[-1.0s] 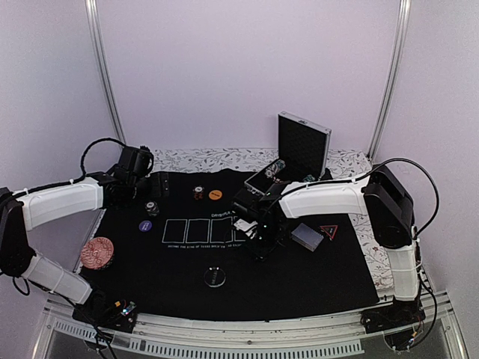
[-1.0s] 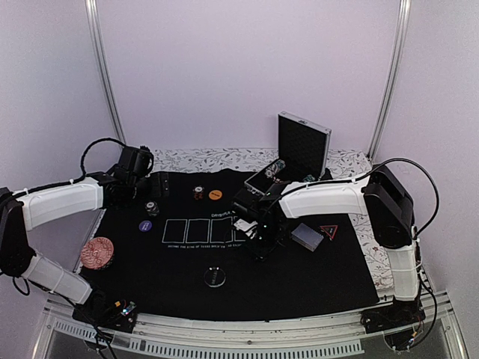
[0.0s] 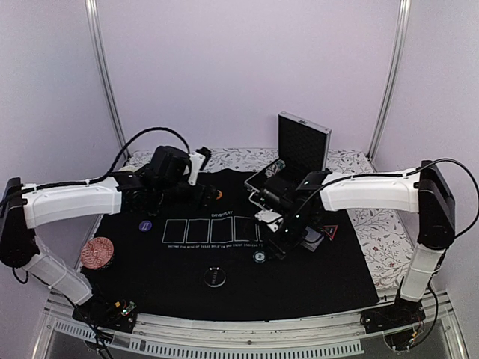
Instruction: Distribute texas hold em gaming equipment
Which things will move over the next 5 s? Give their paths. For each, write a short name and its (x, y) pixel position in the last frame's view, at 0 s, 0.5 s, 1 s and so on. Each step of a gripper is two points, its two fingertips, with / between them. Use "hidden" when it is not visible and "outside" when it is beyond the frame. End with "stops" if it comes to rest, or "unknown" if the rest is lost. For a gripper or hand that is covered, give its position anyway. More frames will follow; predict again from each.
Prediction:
left gripper: (210, 209)/(219, 193) (218, 217)/(226, 202) (225, 225)/(234, 212) (233, 233)/(242, 221) (240, 241)/(250, 231) (248, 249)/(257, 240) (255, 258)/(265, 250) (257, 260)/(268, 254) (254, 257)/(265, 251) (250, 253)/(262, 249) (252, 253)/(264, 248)
right gripper: (281, 259)/(267, 248) (288, 253)/(274, 242) (295, 248)/(282, 236) (301, 243)/(289, 231) (308, 237)/(296, 225) (315, 232)/(303, 220) (321, 226)/(310, 214) stops

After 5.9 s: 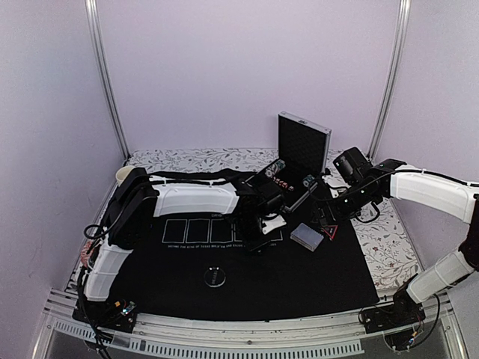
green and white poker chip: (258, 250) (257, 248) (236, 233) (196, 210) (160, 201) (151, 205) stops
left gripper: (252, 253)/(265, 248) (251, 251)/(263, 245) (230, 235)/(242, 230) (192, 212)/(201, 207) (156, 203)/(165, 199) (147, 206)/(156, 203) (146, 206)/(156, 202) (145, 206)/(157, 202) (146, 196)/(157, 190) (159, 171)/(164, 164) (176, 158)/(178, 153)
right gripper: (324, 226)/(313, 213) (324, 226)/(313, 213) (324, 226)/(313, 213) (324, 226)/(313, 213) (324, 226)/(313, 213) (324, 226)/(313, 213) (324, 226)/(313, 213) (324, 226)/(313, 213) (323, 222)/(311, 209) (320, 200)/(310, 187) (315, 171)/(309, 158)

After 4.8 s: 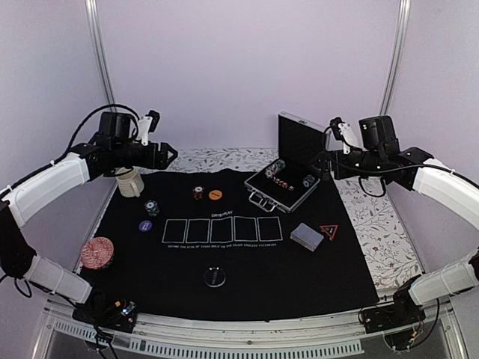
deck of blue-backed cards: (307, 236) (307, 236) (307, 236) (307, 236) (307, 236) (307, 236) (307, 237) (305, 238) (295, 246) (256, 276) (255, 277)
blue-backed playing card: (307, 235) (307, 235) (307, 235) (307, 235) (307, 235) (307, 235) (307, 235) (305, 237) (295, 244) (256, 274) (255, 275)
right gripper: (317, 176)/(311, 161) (310, 162)/(306, 153) (314, 183)/(306, 173) (319, 224)/(304, 218) (317, 233)/(298, 234) (316, 234)/(296, 241) (318, 233)/(298, 243) (314, 235)/(297, 244) (303, 242)/(290, 252) (258, 269)/(254, 284) (257, 270)/(250, 282)

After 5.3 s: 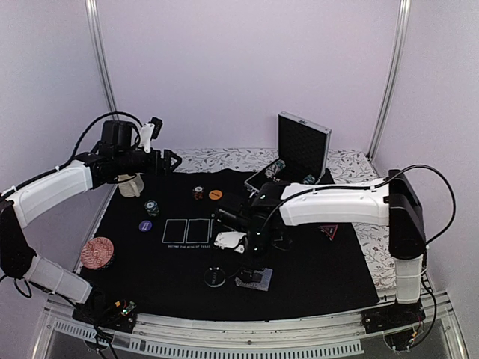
left gripper: (180, 162)/(182, 159) (216, 228)/(225, 193) (238, 277)/(266, 246) (245, 278)/(273, 249) (244, 269)/(262, 244) (237, 266)/(244, 256) (239, 274)/(246, 267) (238, 274)/(245, 268) (238, 274)/(243, 268) stops
right gripper: (256, 271)/(247, 281) (297, 232)/(283, 226) (307, 233)/(293, 222) (308, 236)/(293, 226) (308, 237)/(293, 227) (308, 238)/(293, 228) (307, 240)/(293, 231) (307, 241)/(292, 233) (306, 243)/(291, 235) (298, 252)/(286, 246) (281, 272)/(276, 266)

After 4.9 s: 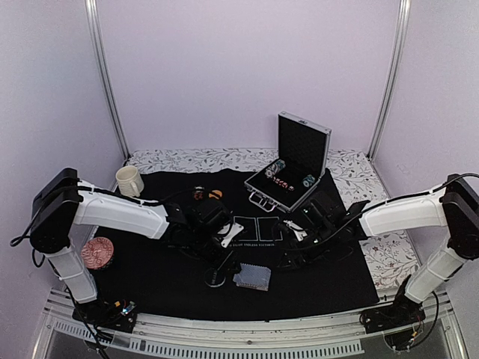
left gripper: (236, 273)/(240, 269) (236, 273)/(240, 269) (236, 273)/(240, 269) (236, 273)/(240, 270) (233, 272)/(236, 269) (230, 270)/(233, 267) (228, 269)/(231, 267) (228, 267)/(231, 265) (228, 266)/(231, 264) stops
right gripper: (283, 270)/(277, 264) (276, 278)/(272, 272) (273, 276)/(269, 271) (267, 276)/(264, 271) (264, 276)/(262, 272) (264, 276)/(262, 272) (264, 276)/(262, 272) (266, 274)/(262, 269) (268, 265)/(262, 258) (262, 261)/(259, 253) (256, 265)/(253, 261)

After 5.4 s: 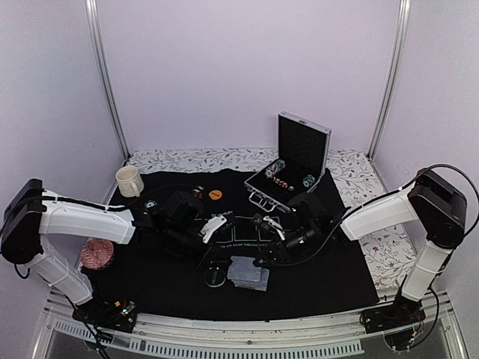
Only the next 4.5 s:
blue-backed playing card: (245, 268) (250, 260) (256, 243) (275, 204) (289, 157) (282, 143) (280, 147) (277, 152) (273, 157) (264, 162)
left gripper: (230, 266)/(233, 260) (226, 256)/(229, 245) (224, 244)/(223, 230) (204, 213)/(203, 199) (178, 180)/(180, 168) (166, 171)/(169, 161) stops
right gripper: (255, 265)/(253, 262) (261, 256)/(259, 253) (267, 240)/(266, 237) (286, 204)/(285, 201) (299, 161)/(298, 158) (292, 148)/(291, 145) (289, 151)/(288, 148) (286, 156)/(285, 153) (282, 161)/(281, 158) (274, 165)/(273, 162)

